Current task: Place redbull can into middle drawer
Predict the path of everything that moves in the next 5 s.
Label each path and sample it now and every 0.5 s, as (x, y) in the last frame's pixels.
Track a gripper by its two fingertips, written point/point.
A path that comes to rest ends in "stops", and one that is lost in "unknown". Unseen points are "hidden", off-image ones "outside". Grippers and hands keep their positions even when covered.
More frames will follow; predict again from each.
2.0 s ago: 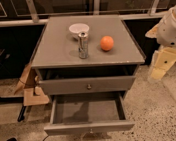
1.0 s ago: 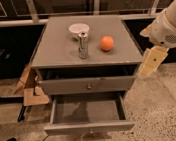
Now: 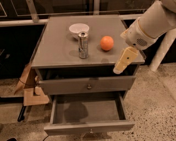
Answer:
robot gripper with yellow fingers: (116, 72)/(121, 35) (108, 68)/(115, 34) (100, 64)/(109, 32) (92, 62)/(103, 32) (85, 59)/(96, 31) (78, 57)/(90, 31) (73, 55)/(83, 33) (73, 51)/(79, 39) (73, 50)/(78, 40) (74, 49)/(78, 40) (77, 50)/(81, 39)

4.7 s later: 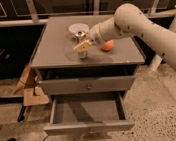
silver redbull can: (82, 45) (86, 45) (88, 52) (89, 62) (89, 71) (90, 78) (91, 86) (96, 95) (99, 104) (99, 106) (99, 107)
robot gripper with yellow fingers: (75, 49)/(79, 39) (78, 50)/(82, 39) (79, 57)/(83, 45) (79, 67)/(84, 55) (80, 76)/(85, 64) (82, 83)/(86, 72) (83, 91)/(87, 80) (89, 100)/(93, 89) (93, 108)/(97, 99) (93, 110)/(97, 100) (93, 111)/(97, 102)

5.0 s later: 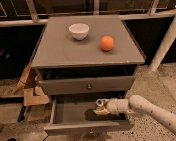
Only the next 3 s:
robot gripper with yellow fingers: (93, 111)/(97, 102) (92, 111)/(96, 102) (92, 112)/(95, 103) (91, 113)/(95, 103) stops

